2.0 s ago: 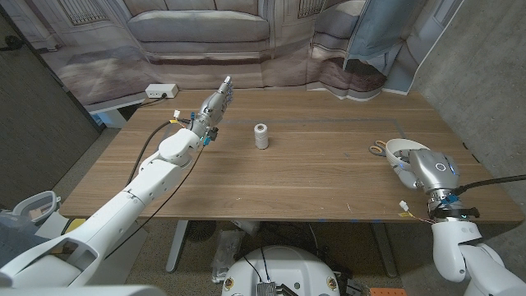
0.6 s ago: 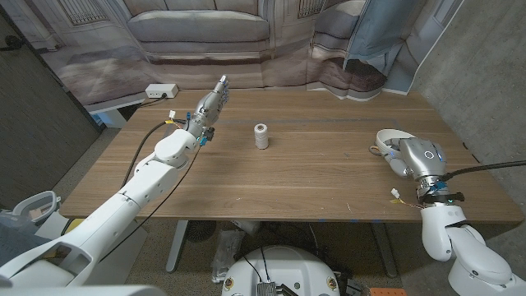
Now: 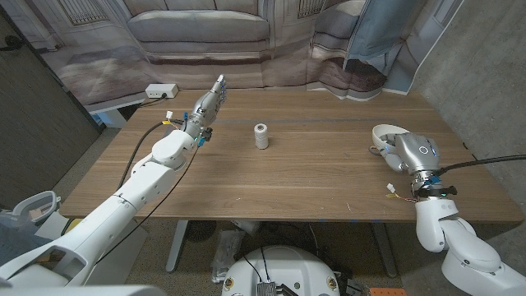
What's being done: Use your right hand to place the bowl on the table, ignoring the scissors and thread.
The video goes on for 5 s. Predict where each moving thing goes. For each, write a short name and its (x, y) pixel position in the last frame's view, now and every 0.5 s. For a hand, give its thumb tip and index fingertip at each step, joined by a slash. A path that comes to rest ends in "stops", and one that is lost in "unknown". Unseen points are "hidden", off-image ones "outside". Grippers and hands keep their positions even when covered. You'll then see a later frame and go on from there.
white bowl: (392, 138) (388, 132) (385, 129) (383, 125) (381, 122) (379, 119) (377, 116) (375, 113) stops
right robot hand: (381, 148)/(385, 138) (377, 142)/(381, 132) (375, 138)/(378, 128) (373, 135)/(376, 124) (371, 132)/(375, 121) (369, 129)/(373, 118) (367, 126)/(371, 115) (365, 123)/(369, 113) stops

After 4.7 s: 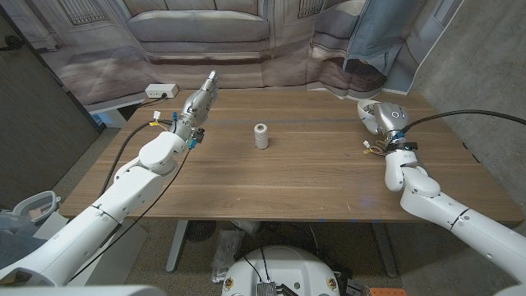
white bowl: (374, 112) (376, 113) (377, 114) (379, 114) (380, 116) (381, 119) stops

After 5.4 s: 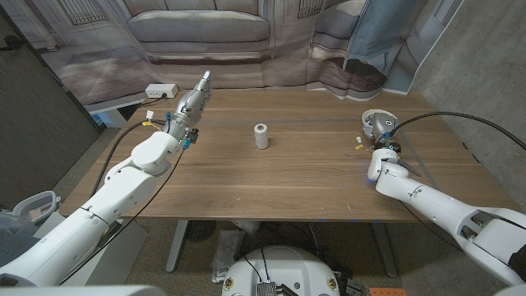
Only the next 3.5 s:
right robot hand: (366, 126)/(372, 118) (364, 125)/(371, 118) (362, 128)/(371, 119) (359, 129)/(370, 119) (357, 127)/(369, 117) (357, 124)/(369, 113) (355, 118)/(367, 106) (353, 113)/(366, 100)

